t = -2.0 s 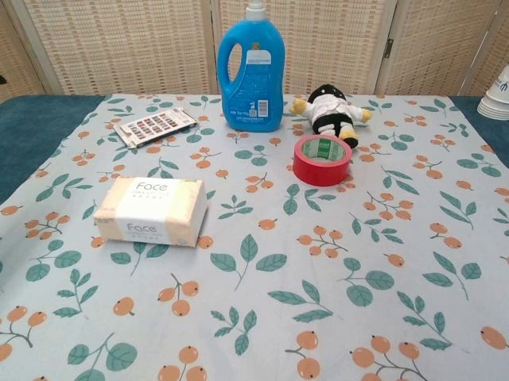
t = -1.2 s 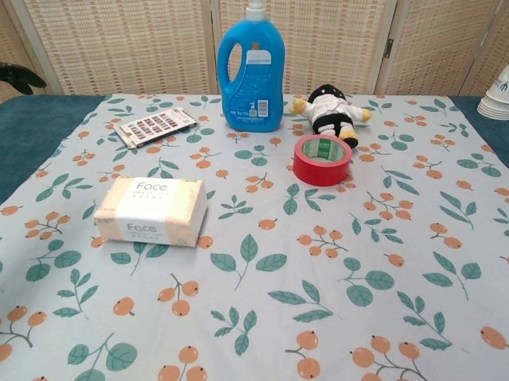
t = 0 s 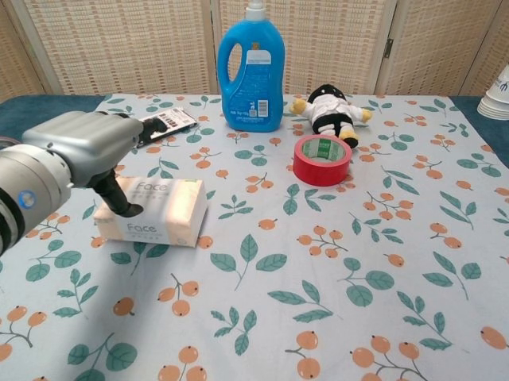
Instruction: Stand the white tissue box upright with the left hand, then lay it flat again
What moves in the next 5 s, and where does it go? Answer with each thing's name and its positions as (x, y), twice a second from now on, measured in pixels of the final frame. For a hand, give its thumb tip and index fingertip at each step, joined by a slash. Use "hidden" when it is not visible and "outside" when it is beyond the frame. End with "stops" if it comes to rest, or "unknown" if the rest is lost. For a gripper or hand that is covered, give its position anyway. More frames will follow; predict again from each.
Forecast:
white and peach tissue pack: (151, 211) (151, 211) (151, 211) (151, 211) (151, 210) (157, 201) (189, 164) (197, 136) (173, 129) (165, 131) (158, 146)
left robot hand: (142, 210)/(165, 129) (158, 226)/(180, 146) (168, 233)/(194, 155) (174, 241)/(203, 166) (174, 237)/(200, 174) (180, 225)/(201, 168) (212, 180)/(219, 120) (215, 138)/(203, 83) (185, 121)/(160, 78) (174, 117)/(146, 81) (164, 134)/(137, 100)

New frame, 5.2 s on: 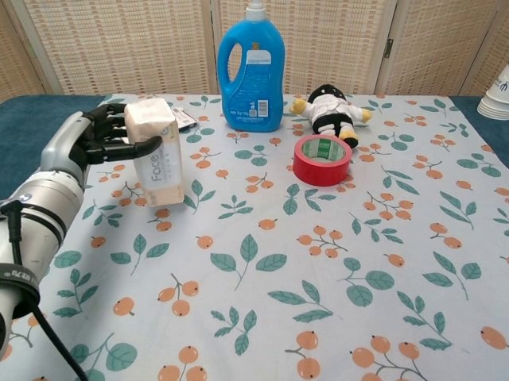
white and peach tissue pack: (155, 152) (154, 166) (151, 169) stops
left robot hand: (161, 141)/(134, 107) (158, 156)/(134, 121) (154, 164)/(127, 126) (151, 169)/(115, 117) (122, 162)/(87, 104) (62, 142)/(31, 72) (52, 130)/(49, 54) (104, 131)/(127, 52) (140, 145)/(165, 70) (153, 159)/(167, 92) (157, 159)/(160, 96)

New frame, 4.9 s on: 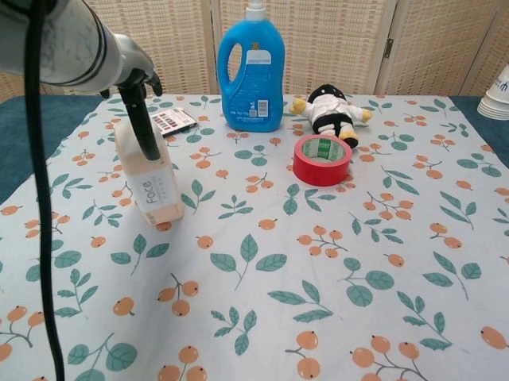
white and peach tissue pack: (150, 171) (150, 171) (150, 171) (150, 171) (148, 172) (153, 168) (184, 138) (219, 108) (217, 130) (201, 170) (197, 182)
left robot hand: (156, 158)/(160, 94) (159, 163)/(158, 101) (165, 169)/(165, 107) (161, 173)/(162, 111) (152, 175)/(156, 121) (156, 167)/(160, 122) (185, 137)/(183, 91) (209, 110)/(200, 66) (198, 137)/(191, 95) (182, 179)/(177, 139) (177, 191)/(173, 152)

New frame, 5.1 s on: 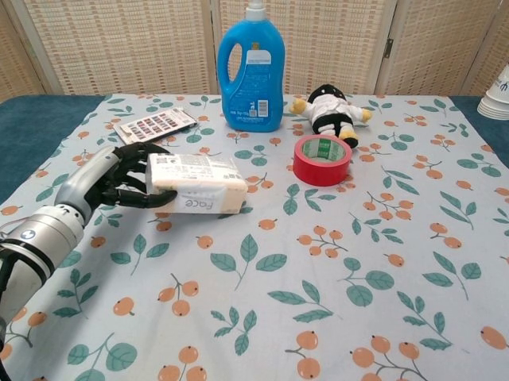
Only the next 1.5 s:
white and peach tissue pack: (196, 184) (201, 197) stops
left robot hand: (177, 194)/(173, 155) (180, 213)/(164, 151) (171, 203)/(162, 136) (142, 167)/(136, 95)

